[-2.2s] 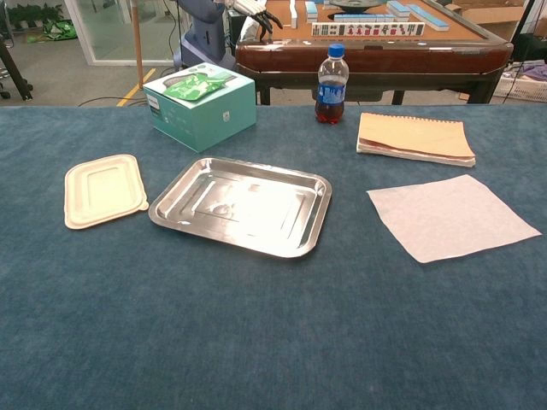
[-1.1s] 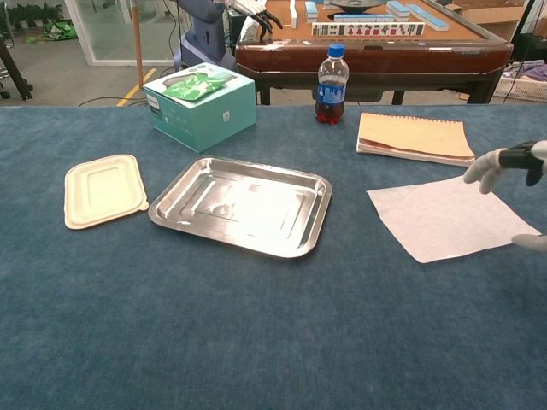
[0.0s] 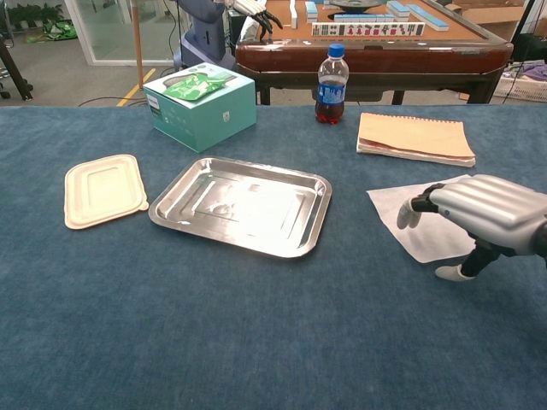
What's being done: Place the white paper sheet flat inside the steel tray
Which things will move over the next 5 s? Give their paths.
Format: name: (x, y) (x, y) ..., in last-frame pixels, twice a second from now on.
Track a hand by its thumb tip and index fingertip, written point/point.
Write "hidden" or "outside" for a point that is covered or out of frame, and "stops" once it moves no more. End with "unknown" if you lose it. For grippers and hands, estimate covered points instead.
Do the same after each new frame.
white paper sheet: (450, 216) (450, 214) (447, 211) (447, 207) (448, 202) (446, 187) (390, 162) (312, 139) (285, 146) (270, 162) (258, 173)
five-fingered robot hand: (436, 272)/(401, 226) (427, 263)/(399, 223) (421, 250)/(398, 219) (422, 239)/(414, 222) (425, 227)/(430, 220) (422, 197)/(427, 191) (366, 145)/(370, 140) (282, 108)/(286, 101) (248, 117)/(252, 110) (224, 146)/(227, 139) (207, 169)/(210, 162)

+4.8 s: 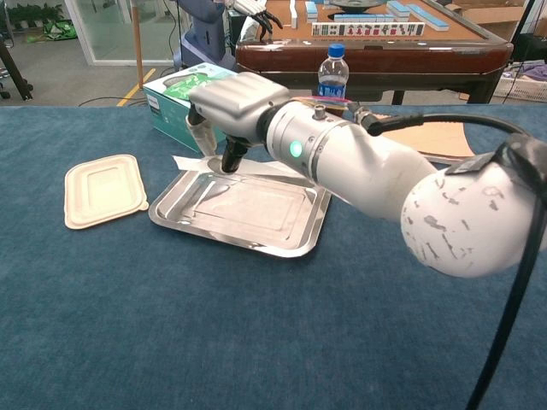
white paper sheet: (261, 170) (254, 176) (252, 178) (246, 185) (246, 185) (246, 185) (246, 185) (246, 185) (247, 186) (246, 189) (238, 197)
five-fingered robot hand: (208, 162)/(211, 156) (206, 178)/(204, 166) (207, 191)/(179, 152) (199, 191)/(162, 132) (258, 129)/(213, 103) (287, 150)/(248, 138) (297, 173)/(264, 161) (315, 190)/(285, 179) (317, 199)/(285, 188) (319, 212)/(285, 199) (312, 225)/(277, 211)

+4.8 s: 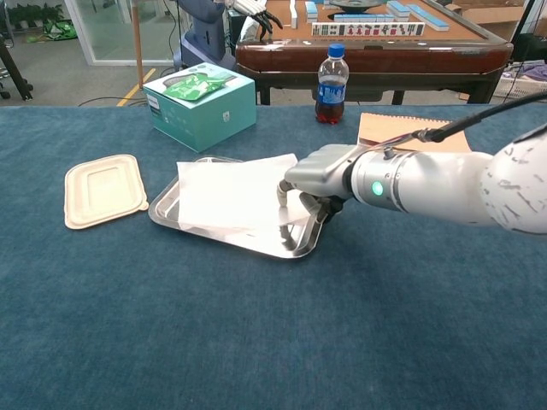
white paper sheet: (244, 193) (228, 202) (225, 205) (224, 205) (225, 202) (227, 199) (232, 194) (232, 194) (232, 194) (234, 197) (237, 201)
five-fingered robot hand: (317, 220)/(283, 206) (305, 233)/(268, 220) (278, 214)/(238, 197) (229, 220)/(195, 204) (210, 228)/(181, 212) (207, 227)/(181, 211) (214, 221)/(189, 204) (276, 193)/(244, 176) (305, 193)/(274, 176) (316, 205)/(283, 189) (323, 216)/(287, 197)

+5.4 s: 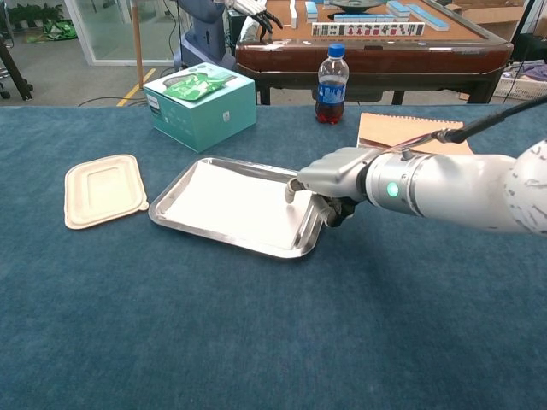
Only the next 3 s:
five-fingered robot hand: (329, 224)/(290, 202) (308, 212)/(269, 190) (291, 212)/(256, 189) (282, 216)/(250, 195) (293, 200)/(260, 178) (382, 155)/(332, 122) (495, 120)/(426, 74)

